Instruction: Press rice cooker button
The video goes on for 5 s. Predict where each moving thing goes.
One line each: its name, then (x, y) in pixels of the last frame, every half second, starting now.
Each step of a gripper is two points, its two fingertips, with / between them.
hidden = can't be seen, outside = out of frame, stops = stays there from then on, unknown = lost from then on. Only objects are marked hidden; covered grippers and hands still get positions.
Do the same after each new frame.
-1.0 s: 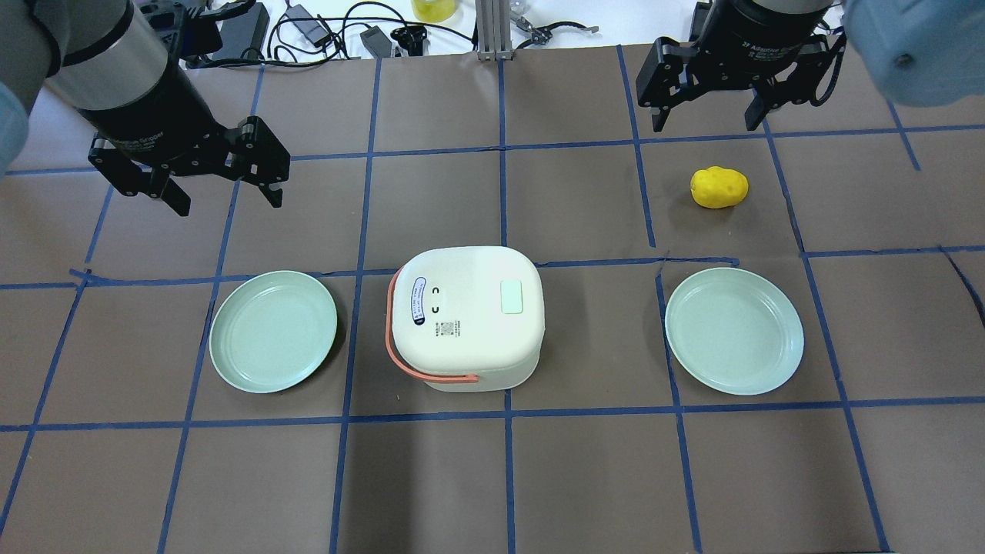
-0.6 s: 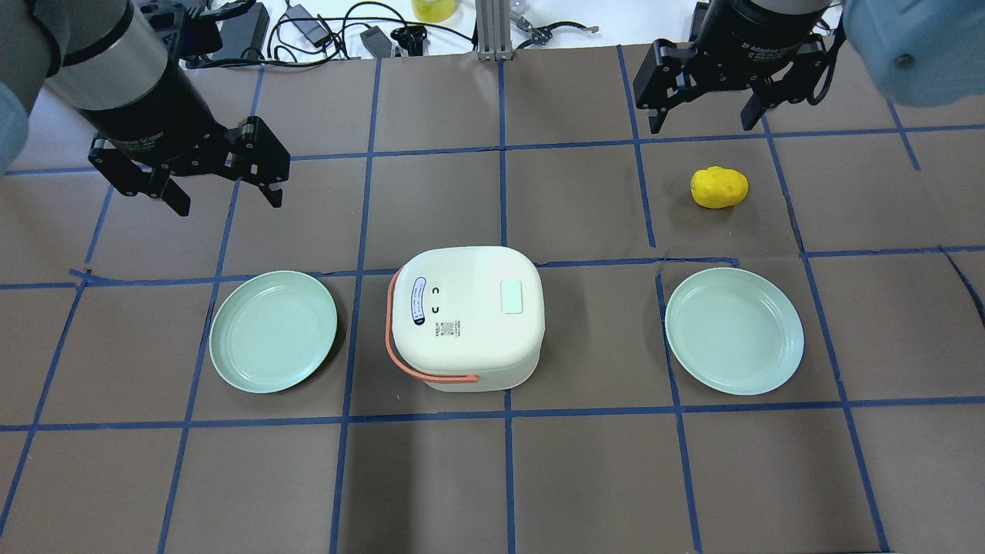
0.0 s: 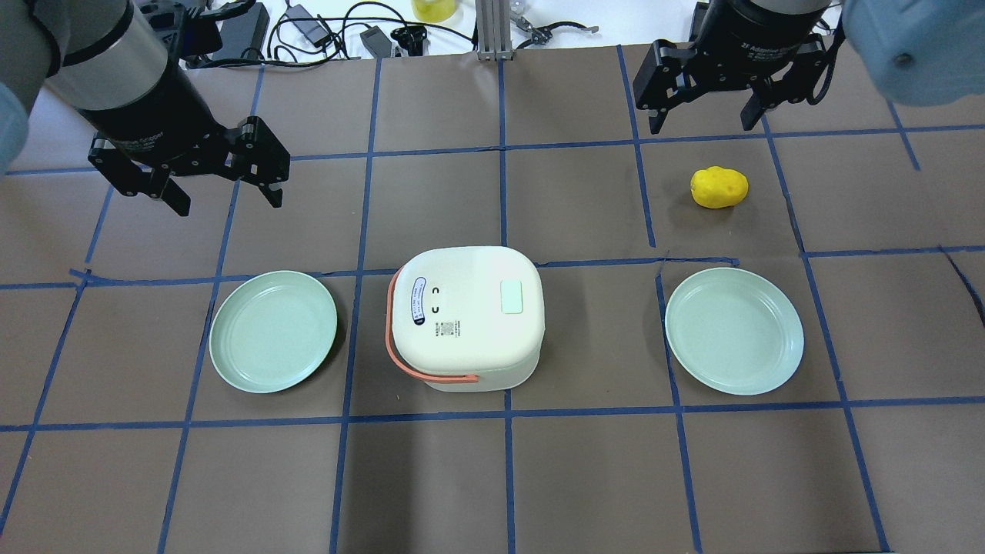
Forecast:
white rice cooker lid: (468, 309) (468, 309) (468, 309) (468, 309) (468, 309) (468, 309) (468, 309) (468, 309) (468, 308) (460, 298) (414, 282)
robot's right gripper: (657, 125)/(743, 122) (654, 129)/(737, 127) (638, 170)/(656, 170) (566, 245)/(566, 245) (527, 281)/(528, 281) (519, 292)/(519, 292) (517, 294)/(517, 294) (517, 294)/(518, 294) (518, 294)/(519, 294) (506, 257)/(548, 257) (548, 190)/(627, 189)

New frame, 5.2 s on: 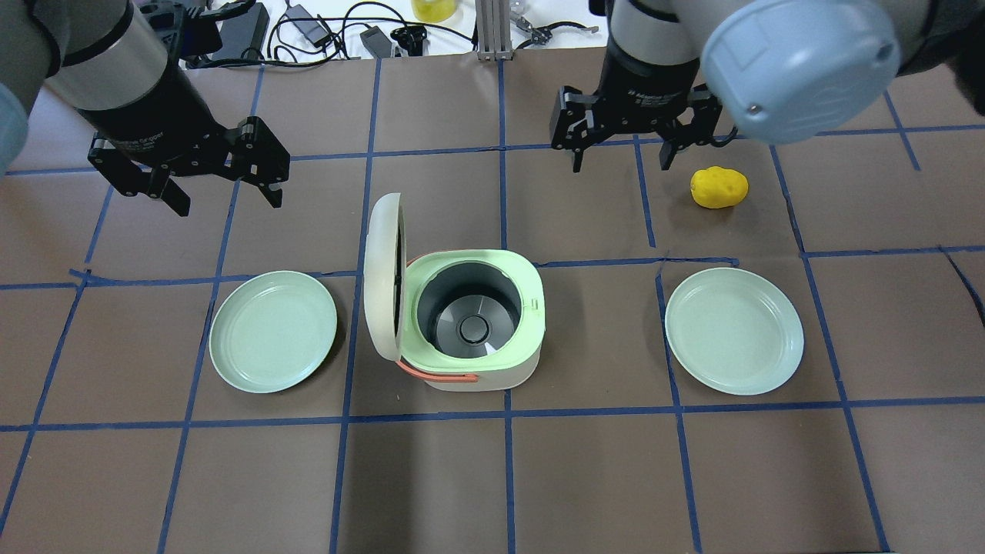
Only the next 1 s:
robot's right gripper: (581, 165)/(661, 163) (661, 116)/(745, 112) (668, 104)/(752, 100)

